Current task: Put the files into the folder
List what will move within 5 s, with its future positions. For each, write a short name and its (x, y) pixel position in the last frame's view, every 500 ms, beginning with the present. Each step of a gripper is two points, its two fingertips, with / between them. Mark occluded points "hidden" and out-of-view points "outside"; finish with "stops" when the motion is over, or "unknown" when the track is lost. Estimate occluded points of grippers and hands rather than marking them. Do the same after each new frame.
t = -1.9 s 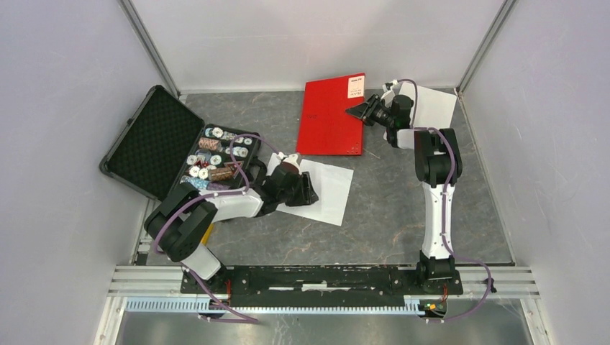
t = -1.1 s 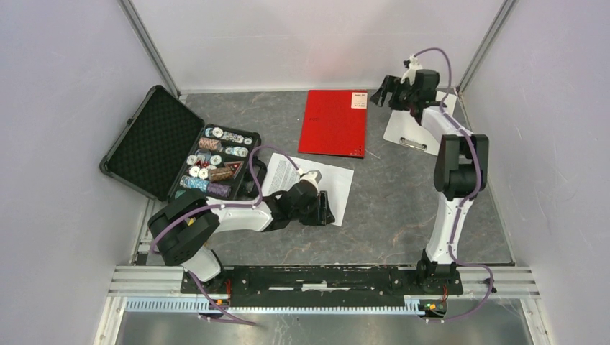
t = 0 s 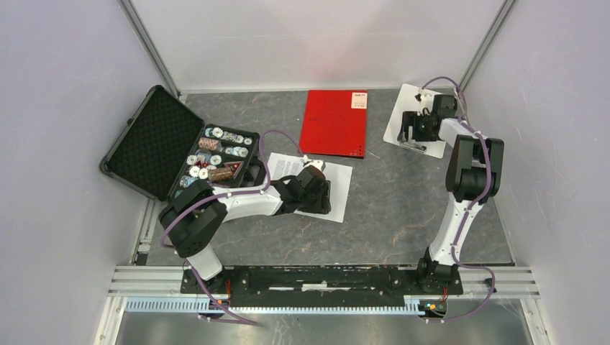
white clipboard: (419, 121) (412, 152) (407, 169) (404, 174) (402, 181) stops
robot's left gripper: (315, 206)/(329, 208) (304, 195)/(319, 194) (284, 197)/(301, 195) (275, 194)/(294, 192) (275, 196)/(292, 195) (278, 211)/(295, 210) (273, 195)/(288, 193) (273, 199)/(283, 197) (280, 197)/(287, 196) (283, 196)/(289, 195) (285, 195)/(291, 194)
robot's right gripper: (399, 139)/(417, 139) (387, 176)/(406, 174) (376, 191)/(394, 191) (370, 200)/(385, 201) (361, 199)/(378, 199) (363, 204)/(381, 201) (347, 188)/(366, 186) (336, 180)/(354, 182) (330, 174)/(347, 179) (326, 164)/(334, 170) (322, 167)/(327, 171)

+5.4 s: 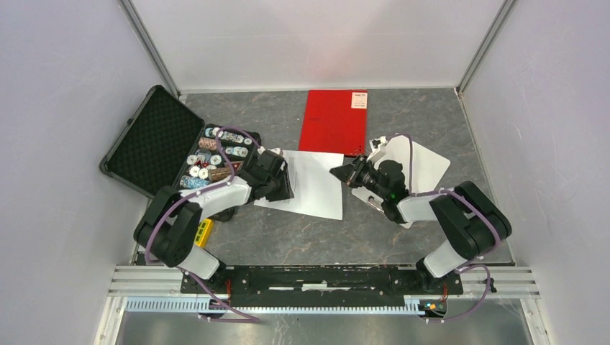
printed paper sheet: (303, 184) (352, 143) (384, 129) (414, 117) (423, 115) (418, 122) (411, 130) (405, 135) (389, 141) (359, 151) (344, 180)
white clipboard: (401, 181) (401, 181) (401, 181) (401, 181) (395, 187) (381, 199) (369, 207) (368, 208) (364, 215) (329, 205) (329, 205)
robot's left gripper: (286, 196)/(293, 195) (294, 186)/(303, 186) (335, 196)/(346, 193) (379, 188)/(387, 184) (390, 196)/(397, 192) (356, 208)/(366, 207) (324, 206)/(342, 207) (314, 213)/(332, 215) (314, 213)/(323, 214) (281, 201)/(288, 201) (282, 195)/(293, 195)
robot's right gripper: (332, 169)/(332, 170) (377, 141)/(377, 141) (417, 117)/(417, 117) (431, 109)/(431, 109) (433, 115)/(433, 115) (430, 116)/(430, 116) (420, 128)/(420, 128) (413, 130)/(413, 130) (398, 132)/(398, 132) (364, 140)/(364, 140) (358, 161)/(358, 161)

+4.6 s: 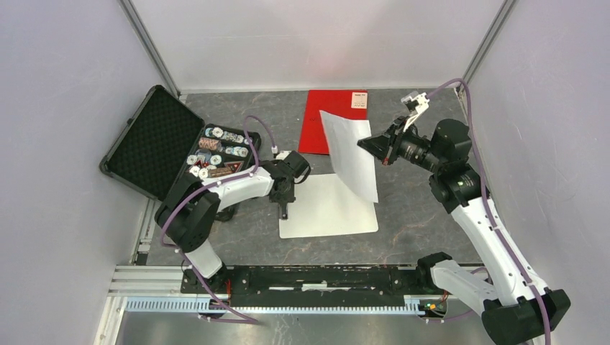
printed paper sheet: (350, 152) (342, 186) (337, 213) (338, 211) (340, 209) stops
robot's right gripper: (360, 141)/(360, 141) (360, 176)/(360, 176) (372, 196)/(372, 196) (372, 192)/(372, 192) stops

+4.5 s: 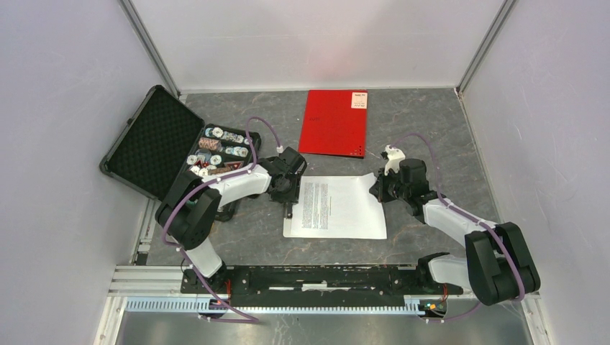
robot's left gripper: (282, 201)/(294, 202) (288, 202)/(291, 202) (289, 201)/(292, 201) (291, 201)/(294, 200) stops
robot's right gripper: (371, 189)/(371, 189) (370, 189)/(370, 189) (370, 189)/(370, 189) (371, 189)/(371, 189) (369, 189)/(369, 189) (368, 185)/(368, 185) (368, 186)/(368, 186) (368, 186)/(368, 186) (367, 186)/(371, 185) (370, 180)/(380, 179) (373, 174)/(378, 173)

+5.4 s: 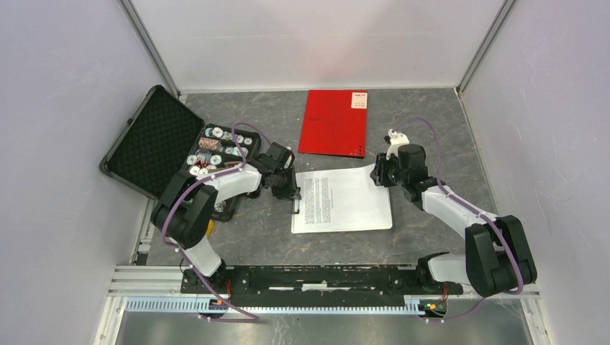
robot's right gripper: (372, 174)/(380, 173) (373, 167)/(396, 165) (376, 180)/(392, 178) (375, 196)/(389, 195) (374, 196)/(388, 194) (374, 195)/(387, 193) (373, 191)/(387, 188) (373, 192)/(387, 189) stops

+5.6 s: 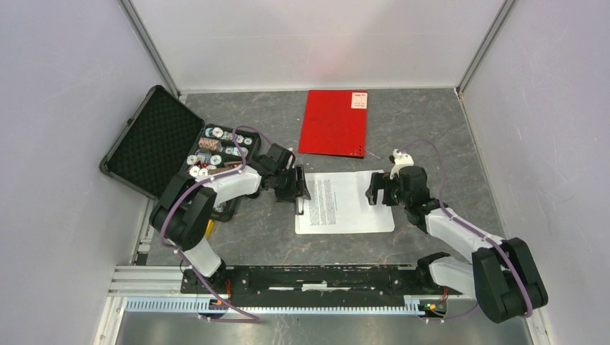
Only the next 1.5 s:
robot's left gripper: (295, 200)/(310, 198) (288, 187)/(308, 185) (251, 182)/(275, 184) (234, 184)/(260, 184)
robot's right gripper: (367, 192)/(391, 190) (362, 186)/(386, 180) (319, 209)/(342, 197) (288, 197)/(304, 189)

